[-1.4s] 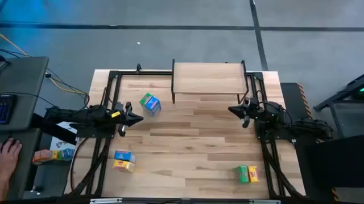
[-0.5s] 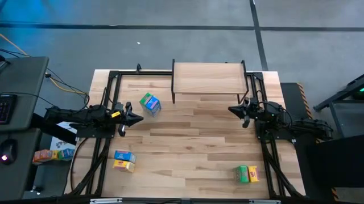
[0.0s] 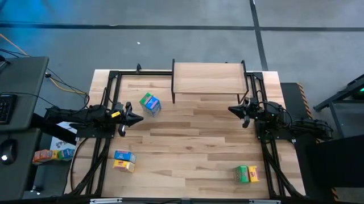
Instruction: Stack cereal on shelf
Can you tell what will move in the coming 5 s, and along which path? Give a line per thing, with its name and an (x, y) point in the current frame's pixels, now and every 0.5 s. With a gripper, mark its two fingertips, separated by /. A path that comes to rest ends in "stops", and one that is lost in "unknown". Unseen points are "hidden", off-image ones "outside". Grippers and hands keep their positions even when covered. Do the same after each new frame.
green cereal box: (147, 103) (147, 103) (147, 103) (147, 103) (147, 103) (147, 103) (147, 103) (147, 103) (147, 103) (146, 103) (146, 95)
robot's left gripper: (143, 119)/(143, 119) (143, 119)/(143, 119) (143, 119)/(143, 119) (142, 118)/(142, 118) (141, 101)/(140, 103) (142, 87)/(148, 90) (144, 95)/(151, 99) (142, 95)/(149, 99) (142, 97)/(149, 101) (143, 98)/(148, 101) (144, 91)/(145, 92)

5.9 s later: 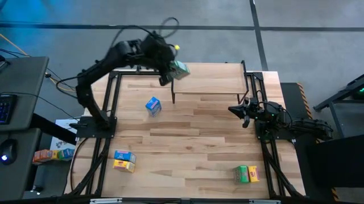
green cereal box: (178, 70) (180, 75) (182, 80) (182, 81) (181, 82) (181, 82) (181, 82) (181, 81) (181, 81) (181, 79) (181, 78)
robot's left gripper: (174, 67)/(175, 70) (179, 78)/(180, 80) (179, 77)/(179, 81) (180, 75)/(182, 82) (182, 68)/(184, 76) (177, 62)/(180, 69) (185, 86)/(186, 87) (181, 100)/(181, 100) (181, 91)/(181, 91) (181, 87)/(181, 87) (180, 84)/(180, 84)

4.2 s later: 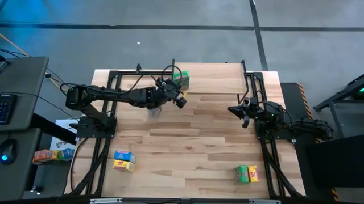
green cereal box: (181, 80) (181, 79) (181, 77) (180, 76) (180, 74) (180, 71) (180, 69) stops
robot's left gripper: (181, 87)/(181, 87) (181, 87)/(181, 87) (181, 84)/(181, 84) (182, 83)/(182, 83) (183, 80)/(183, 80) (180, 76)/(180, 76) (184, 76)/(184, 76) (184, 73)/(184, 73) (185, 71)/(185, 71) (183, 72)/(183, 72) (169, 87)/(169, 87)

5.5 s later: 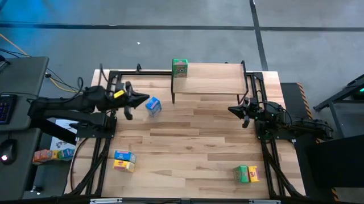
robot's right gripper: (228, 109)/(228, 109) (235, 95)/(235, 95) (233, 86)/(233, 86) (228, 119)/(233, 117) (248, 160)/(261, 158) (249, 173)/(263, 172) stops

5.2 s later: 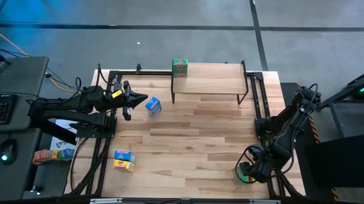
yellow cereal box: (253, 174) (253, 174) (253, 174) (253, 174) (259, 177) (247, 157) (213, 109) (208, 82) (206, 76) stops
robot's right gripper: (250, 173)/(263, 170) (250, 175)/(264, 173) (250, 176)/(263, 174) (252, 176)/(260, 175) (260, 181)/(266, 178) (250, 153)/(254, 153) (214, 111)/(217, 111) (214, 82)/(218, 80) (208, 76)/(211, 72) stops

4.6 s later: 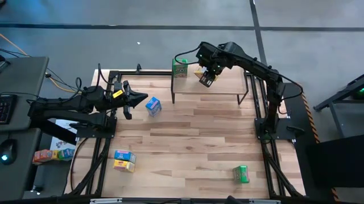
yellow cereal box: (206, 75) (208, 77) (211, 80) (212, 80) (212, 80) (212, 79) (212, 78) (209, 76) (208, 78) (209, 81) (228, 98)
robot's right gripper: (208, 77)/(211, 73) (208, 77)/(213, 71) (211, 76)/(216, 71) (218, 78)/(224, 73) (217, 87)/(223, 84) (219, 86)/(225, 82) (216, 84)/(223, 80) (213, 82)/(219, 78) (212, 84)/(216, 81) (218, 84)/(221, 81) (220, 73)/(224, 69)

